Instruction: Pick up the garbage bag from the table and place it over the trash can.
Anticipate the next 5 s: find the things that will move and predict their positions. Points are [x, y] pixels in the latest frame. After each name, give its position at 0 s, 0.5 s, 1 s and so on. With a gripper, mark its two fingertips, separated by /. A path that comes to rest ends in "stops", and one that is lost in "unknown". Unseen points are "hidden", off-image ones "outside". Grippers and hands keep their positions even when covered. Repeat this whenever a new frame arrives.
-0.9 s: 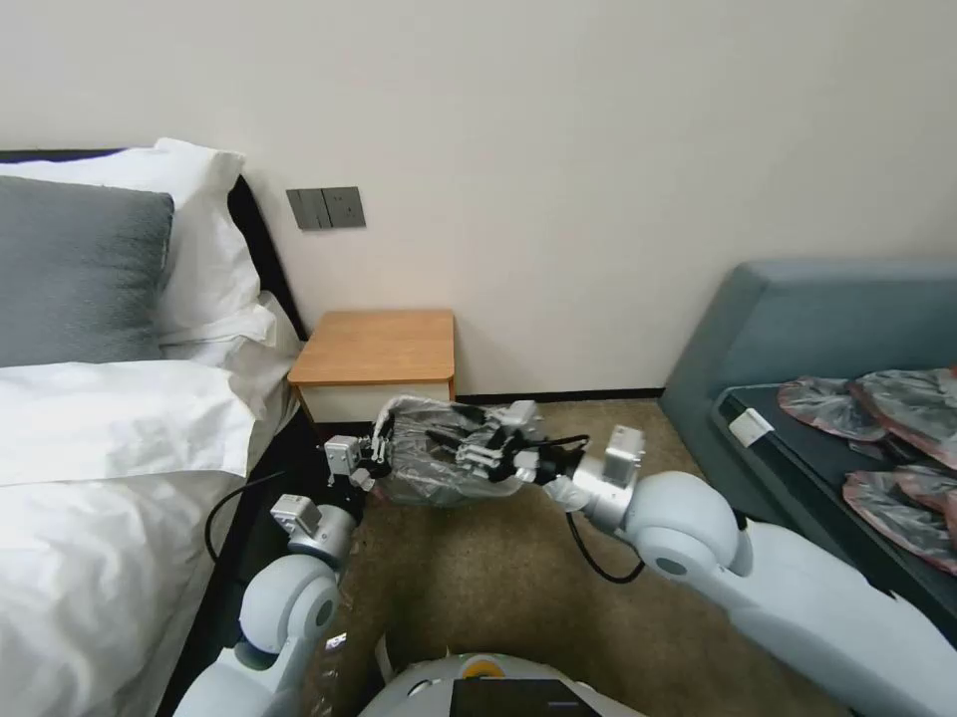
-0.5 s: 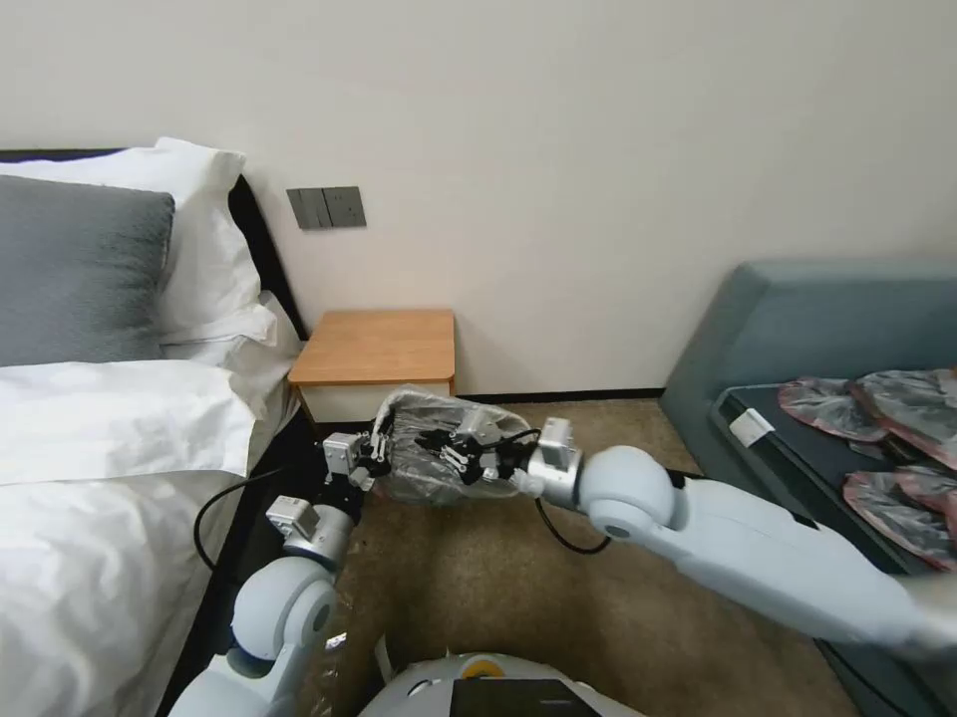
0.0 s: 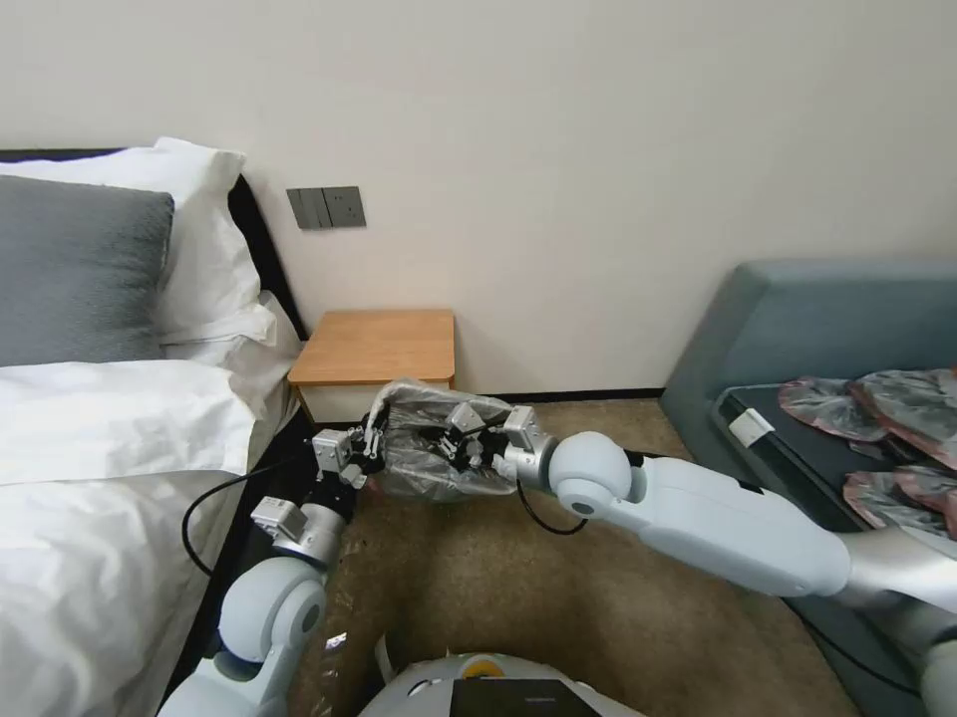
small trash can: [443, 447] [446, 448] [446, 449] [446, 451] [447, 453] [445, 456] [439, 465] [438, 473] [437, 479] [441, 490] [454, 518]
translucent garbage bag: [444, 442] [447, 444] [447, 445] [448, 446] [448, 448] [445, 453] [439, 462] [437, 470] [436, 476] [440, 486] [454, 514]
robot's left gripper: [384, 403]/[388, 404] [392, 401]/[397, 402] [395, 396]/[399, 397] [400, 395]/[405, 397] [395, 400]/[400, 402] [389, 410]/[393, 411] [381, 430]/[385, 429] [381, 451]/[384, 450] [369, 456]/[373, 455] [373, 462]/[376, 461] [394, 493]/[398, 492]
robot's right gripper: [421, 436]/[421, 436] [426, 437]/[426, 437] [425, 444]/[425, 444] [437, 443]/[437, 444] [437, 447]/[437, 447] [429, 445]/[429, 445] [420, 441]/[420, 441] [484, 413]/[481, 415] [536, 390]/[506, 404] [601, 411]/[543, 423] [628, 420]/[564, 426]

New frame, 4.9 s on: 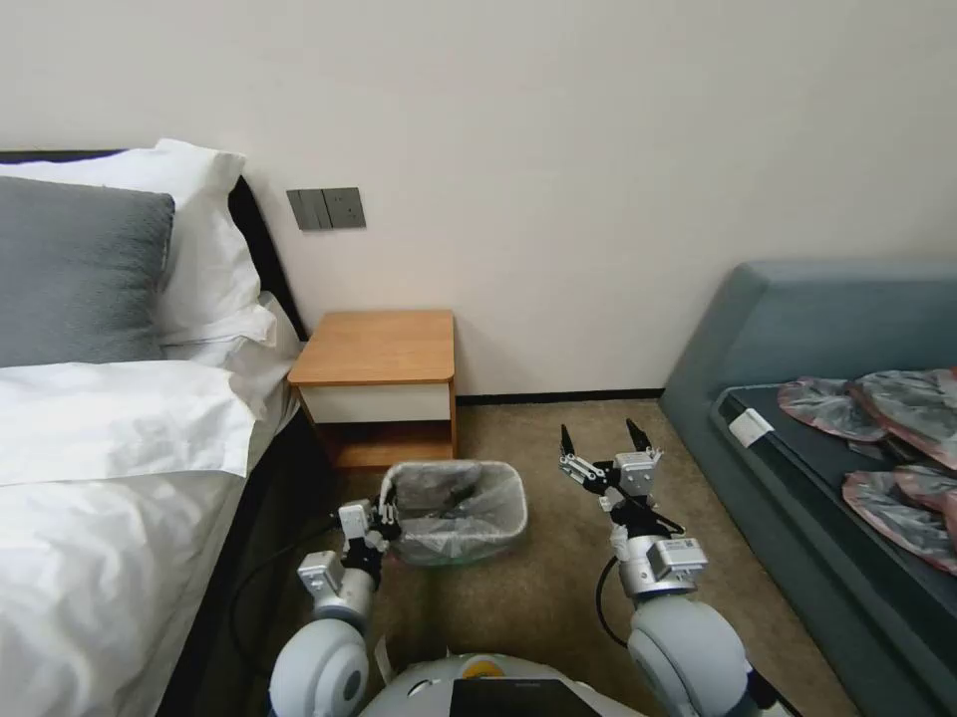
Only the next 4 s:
robot's left gripper: [392, 489]/[395, 488] [396, 505]/[400, 504] [396, 512]/[399, 511] [399, 516]/[403, 515] [386, 517]/[414, 511] [352, 495]/[400, 487] [332, 456]/[386, 451] [290, 443]/[355, 445] [300, 510]/[363, 506]
robot's right gripper: [627, 421]/[564, 427] [626, 420]/[563, 424] [625, 421]/[563, 424] [623, 422]/[562, 425] [623, 424]/[562, 426] [622, 430]/[561, 431] [633, 450]/[573, 452] [667, 482]/[606, 479] [668, 479]/[605, 477]

